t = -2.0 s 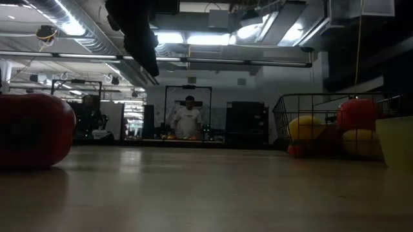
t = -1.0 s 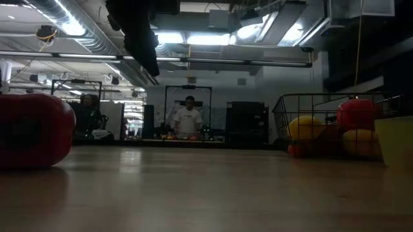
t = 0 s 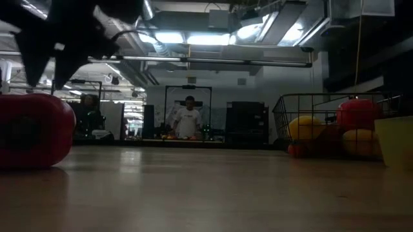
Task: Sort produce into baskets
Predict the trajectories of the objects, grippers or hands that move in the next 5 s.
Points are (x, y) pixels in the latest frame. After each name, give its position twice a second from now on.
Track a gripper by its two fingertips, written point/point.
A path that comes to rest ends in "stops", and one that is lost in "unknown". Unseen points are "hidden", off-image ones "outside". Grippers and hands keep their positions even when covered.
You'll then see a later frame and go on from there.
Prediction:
robot's left gripper: (57, 88)/(33, 85) (14, 111)/outside outside (1, 137)/outside outside outside outside (66, 130)/(65, 130) (212, 77)/(213, 74) (256, 7)/outside outside

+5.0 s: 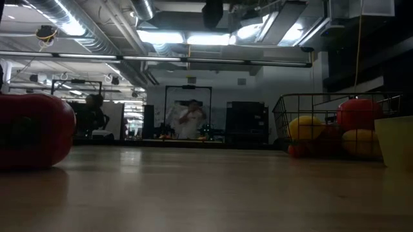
robot's left gripper: outside outside outside outside outside (250, 11)/outside (250, 12)/outside (250, 11)/outside (250, 14)/outside (252, 1)/outside outside
robot's right gripper: outside outside outside outside outside (402, 18)/(372, 28) outside outside outside outside/(410, 85) outside/(409, 85)

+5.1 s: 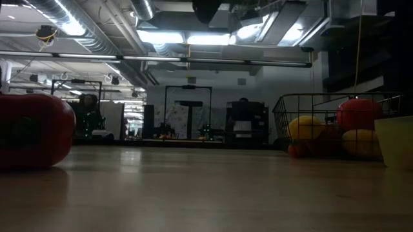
robot's left gripper: outside outside outside outside outside outside outside outside (205, 17)/outside (93, 60)/outside (69, 90)/outside
robot's right gripper: outside/(409, 85) outside/(407, 85) outside/(389, 70) outside/(324, 9) (364, 1)/(327, 40) (372, 35)/(335, 67) (372, 61)/(336, 84) stops

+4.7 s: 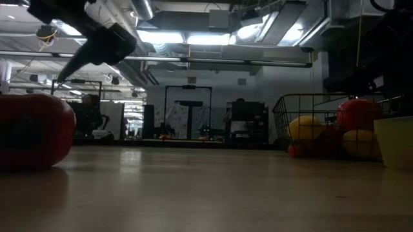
red bell pepper: (27, 131) (27, 131) (33, 132) (33, 132) (38, 133) (52, 131) hidden hidden hidden hidden hidden
robot's left gripper: (56, 76)/outside (68, 100)/outside (78, 120)/outside (95, 122)/(6, 116) (94, 122)/(5, 112) (87, 139)/(18, 136) (181, 98)/(149, 78) (305, 6)/outside outside outside outside

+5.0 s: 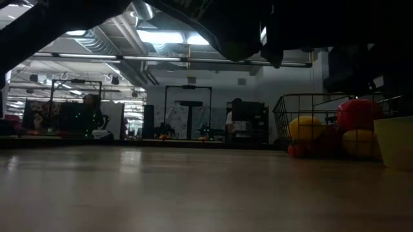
robot's left gripper: outside outside outside outside outside (173, 10)/outside (134, 41)/(118, 19) (120, 58)/(105, 42) (113, 59)/(96, 46) stops
robot's right gripper: (372, 61)/(336, 84) (372, 61)/(336, 84) (372, 61)/(336, 84) (372, 61)/(336, 84) (380, 41)/(342, 69) (375, 49)/(339, 76) (376, 51)/(339, 77) (376, 52)/(339, 78) (376, 52)/(339, 78) (376, 52)/(339, 78) (397, 46)/(348, 74)

